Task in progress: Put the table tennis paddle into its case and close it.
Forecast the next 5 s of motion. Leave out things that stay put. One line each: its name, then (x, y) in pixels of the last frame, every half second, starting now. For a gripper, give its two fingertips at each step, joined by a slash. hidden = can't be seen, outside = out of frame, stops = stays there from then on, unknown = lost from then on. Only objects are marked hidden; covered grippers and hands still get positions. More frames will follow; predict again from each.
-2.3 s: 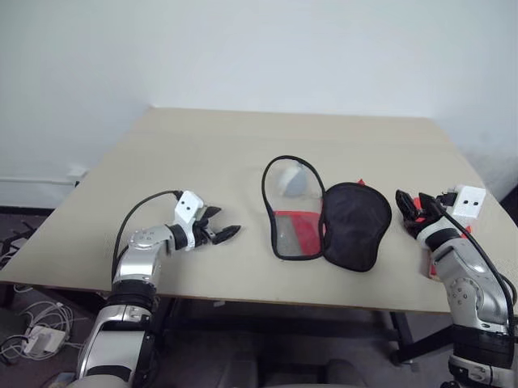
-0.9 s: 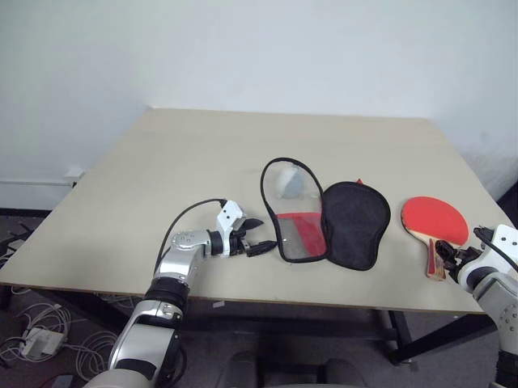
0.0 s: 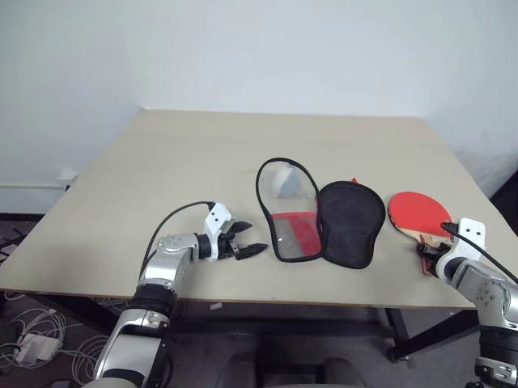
red table tennis paddle: (422, 224) (392, 204) (366, 207) (362, 213) (356, 215) stops
red and black paddle case: (320, 217) (322, 217) (324, 217) (325, 217) (325, 217) (325, 217) (325, 217) (338, 218) (350, 221) (354, 223) (356, 224)
left gripper: (268, 246)/(253, 225) (272, 243)/(257, 223) (277, 243)/(264, 223) (278, 244)/(266, 223) (279, 244)/(267, 223) (279, 243)/(268, 222) (280, 243)/(268, 222) (303, 237)/(290, 216) (333, 235)/(316, 215) (333, 232)/(317, 222) (342, 232)/(328, 229)
right gripper: (418, 248)/(427, 245) (385, 227)/(394, 224) (358, 229)/(366, 226) (352, 235)/(361, 232) (348, 237)/(357, 234) (345, 238)/(354, 234) (343, 233)/(359, 234) (381, 202)/(414, 206) (417, 187)/(456, 190) (422, 192)/(459, 195) (419, 196)/(454, 198)

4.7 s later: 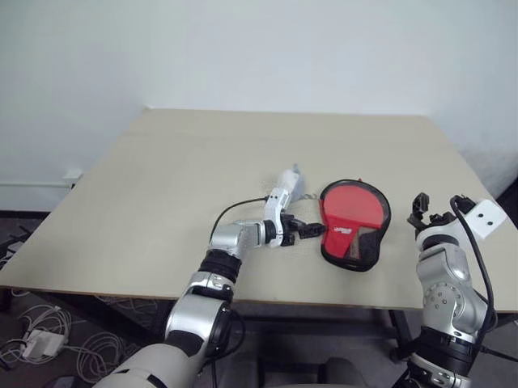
red table tennis paddle: (354, 217) (355, 218) (359, 220) (350, 232) (333, 252) stops
red and black paddle case: (355, 223) (357, 224) (360, 225) (351, 239) (333, 259) stops
blue and white plush keychain: (291, 183) (292, 184) (294, 186) (292, 192) (288, 201) (289, 204) stops
left gripper: (327, 229)/(312, 226) (352, 234)/(339, 231) (341, 238)/(336, 240) (328, 256)/(324, 258) (308, 281)/(305, 282) (311, 286)/(308, 287) (317, 276)/(304, 283) (317, 267)/(305, 249) (346, 277)/(334, 246) (338, 267)/(326, 236) (335, 266)/(322, 236)
right gripper: (422, 194)/(456, 196) (417, 197)/(452, 199) (421, 201)/(455, 202) (420, 202)/(454, 204) (418, 204)/(452, 205) (416, 203)/(449, 205) (414, 205)/(447, 205) (416, 191)/(450, 191) (403, 176)/(439, 173) (381, 166)/(423, 159) (308, 173)/(322, 170)

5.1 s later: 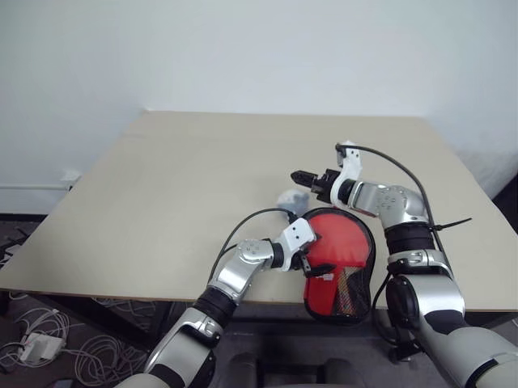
red table tennis paddle: (335, 255) (335, 255) (335, 255) (336, 255) (338, 256) (340, 256) (345, 258) stops
red and black paddle case: (335, 263) (335, 263) (335, 263) (336, 263) (338, 264) (340, 265) (345, 267) stops
blue and white plush keychain: (292, 205) (290, 207) (290, 207) (325, 209) (369, 211) (413, 213) (417, 248) (402, 296) (397, 322) (383, 295) (361, 281)
right gripper: (291, 175)/(298, 173) (277, 195)/(285, 200) (288, 203)/(294, 200) (321, 208)/(329, 204) (363, 214)/(372, 209) (405, 219)/(415, 213) (419, 247)/(429, 248) (404, 294)/(417, 295) (399, 321)/(413, 322) (385, 293)/(399, 294) (354, 279)/(375, 276)

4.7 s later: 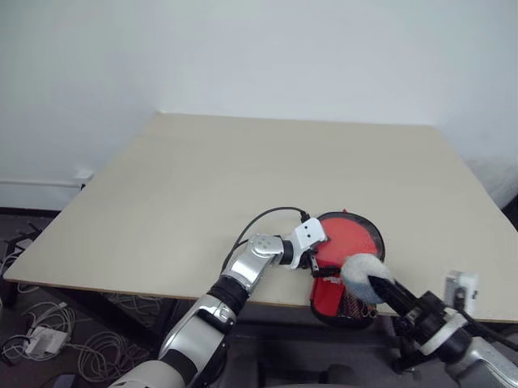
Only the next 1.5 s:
blue and white plush keychain: (367, 279) (357, 282) stops
left gripper: (344, 269)/(329, 239) (339, 258)/(323, 231) (321, 219)/(303, 202) (267, 208)/(253, 190)
right gripper: (368, 276)/(380, 276) (345, 280)/(372, 275) (367, 249)/(394, 243) (399, 215)/(430, 201)

